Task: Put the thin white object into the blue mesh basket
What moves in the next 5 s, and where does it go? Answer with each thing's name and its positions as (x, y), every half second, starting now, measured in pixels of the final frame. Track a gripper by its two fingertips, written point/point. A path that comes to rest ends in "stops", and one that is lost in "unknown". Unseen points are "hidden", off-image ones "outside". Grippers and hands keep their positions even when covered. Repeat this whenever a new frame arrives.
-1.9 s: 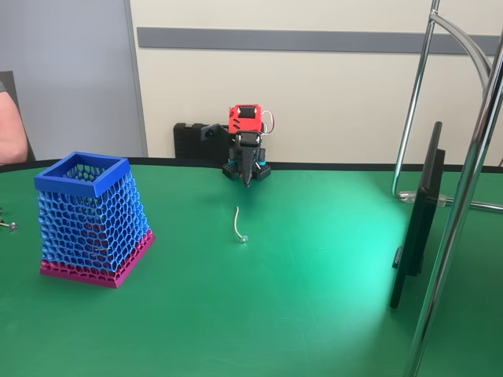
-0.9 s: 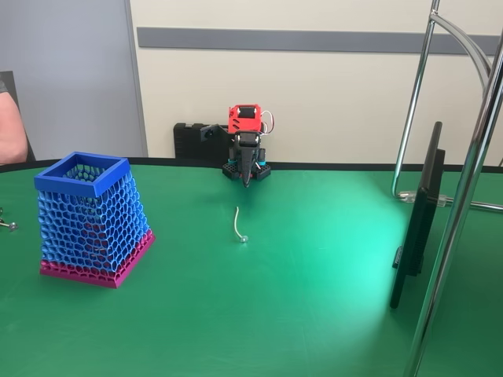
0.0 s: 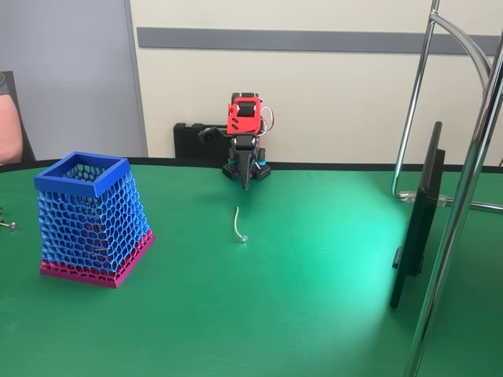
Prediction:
thin white cord with metal end: (238, 226) (238, 226) (238, 226) (238, 226) (238, 226) (238, 226) (238, 226) (242, 231) (244, 234) (245, 235) (247, 211)
gripper: (245, 190)/(245, 190) (244, 186)/(244, 186) (237, 195)/(237, 195) (232, 214)/(226, 214) (240, 225)/(227, 226) (245, 236)/(230, 238) (246, 242)/(232, 244) (246, 242)/(239, 243) (245, 243)/(241, 244) (245, 244)/(244, 245) (250, 231)/(249, 231)

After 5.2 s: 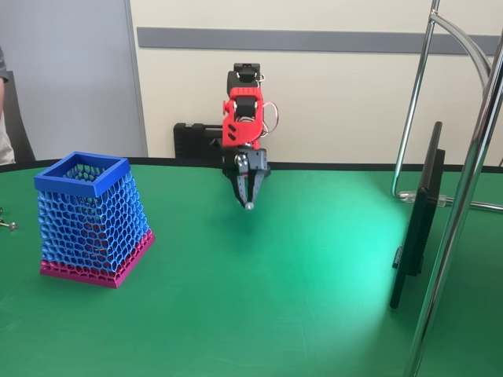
thin white cord with metal end: (248, 201) (186, 142) (123, 83) (100, 105) (94, 137) (97, 155) (100, 173) (102, 175) (97, 247) stops
gripper: (247, 211)/(247, 211) (173, 124)/(173, 123) (126, 52)/(126, 51) (100, 90)/(100, 89) (85, 116)/(84, 115) (83, 148)/(82, 147) (93, 162)/(88, 157) (103, 153)/(97, 146) (147, 159)/(139, 151) (204, 166)/(199, 161) (229, 167)/(227, 162)

